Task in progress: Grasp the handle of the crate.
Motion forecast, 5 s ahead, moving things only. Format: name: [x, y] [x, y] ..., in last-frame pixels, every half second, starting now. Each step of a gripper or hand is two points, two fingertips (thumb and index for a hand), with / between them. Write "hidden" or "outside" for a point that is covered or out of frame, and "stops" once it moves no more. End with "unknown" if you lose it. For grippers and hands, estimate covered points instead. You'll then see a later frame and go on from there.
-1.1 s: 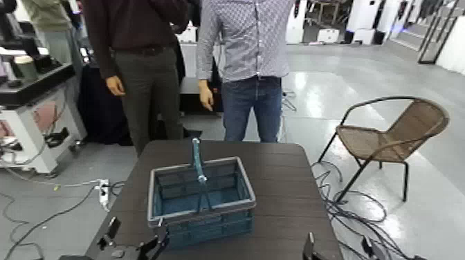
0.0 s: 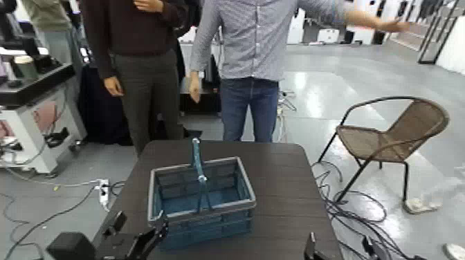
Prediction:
blue crate with gray rim and handle: [202, 202] [202, 202] [202, 202] [202, 202] [202, 202] [202, 202] [202, 202] [203, 202] [204, 201] [205, 204] [209, 219]
hand of person in dark sweater on the left: [121, 91]/[119, 96] [130, 87]/[127, 92] [141, 68]/[138, 73] [138, 32]/[135, 38] [119, 1]/[117, 5] [114, 5]/[110, 10] [106, 7]/[100, 10] [107, 8]/[100, 12] stops
hand of person in dark sweater on the right: [141, 0]/[134, 1] [143, 1]/[134, 3] [143, 3]/[133, 7] [142, 7]/[132, 10] outside outside [140, 0]/[135, 1] [142, 0]/[137, 3] [143, 1]/[139, 4] [144, 1]/[141, 6] [146, 0]/[142, 6]
hand of person in checked shirt on the right: [399, 20]/[411, 25] [370, 52]/[377, 60] [328, 61]/[336, 69] [286, 87]/[289, 99] [275, 93]/[277, 102] [271, 93]/[272, 102] [271, 93]/[272, 102] [270, 93]/[271, 102] stops
hand of person in orange sweater on the left: outside outside [430, 52]/[427, 61] [377, 78]/[375, 88] [310, 103]/[312, 112] [304, 107]/[308, 116] [300, 108]/[304, 116] [302, 108]/[305, 116] stops
hand of person in orange sweater on the right: outside outside outside outside [412, 143]/[410, 150] [399, 147]/[397, 156] stops
robot's left gripper: [125, 218]/[164, 216] [147, 197]/[175, 193] [158, 178]/[180, 171] [165, 170]/[182, 157] [185, 172]/[197, 156] [195, 173]/[206, 156] [195, 167]/[203, 153] [200, 160]/[203, 157] [203, 163]/[204, 161] [209, 161]/[210, 159] [208, 174]/[209, 172]
robot's right gripper: [313, 243]/[367, 244] [310, 242]/[362, 244] [306, 241]/[358, 243] [305, 240]/[356, 242] [303, 239]/[354, 241] [300, 238]/[351, 240] [299, 238]/[349, 239] [299, 238]/[349, 239] [300, 238]/[349, 239] [302, 238]/[352, 240] [303, 238]/[353, 241]

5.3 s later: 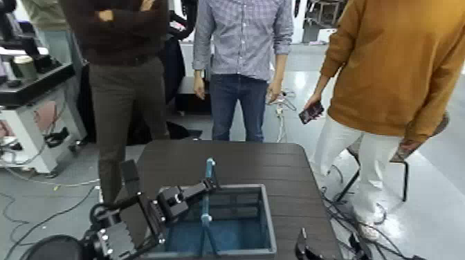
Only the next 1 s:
blue crate with gray rim and handle: [211, 227] [217, 245] [230, 249]
hand of person in dark sweater on the left: [108, 11]/[97, 14] [85, 16]/[73, 19] [99, 14]/[86, 17]
hand of person in dark sweater on the right: [147, 0]/[143, 6] [119, 0]/[116, 7] [129, 0]/[126, 5]
robot's left gripper: [215, 186]/[216, 184] [228, 206]/[228, 203] [235, 210]/[236, 208]

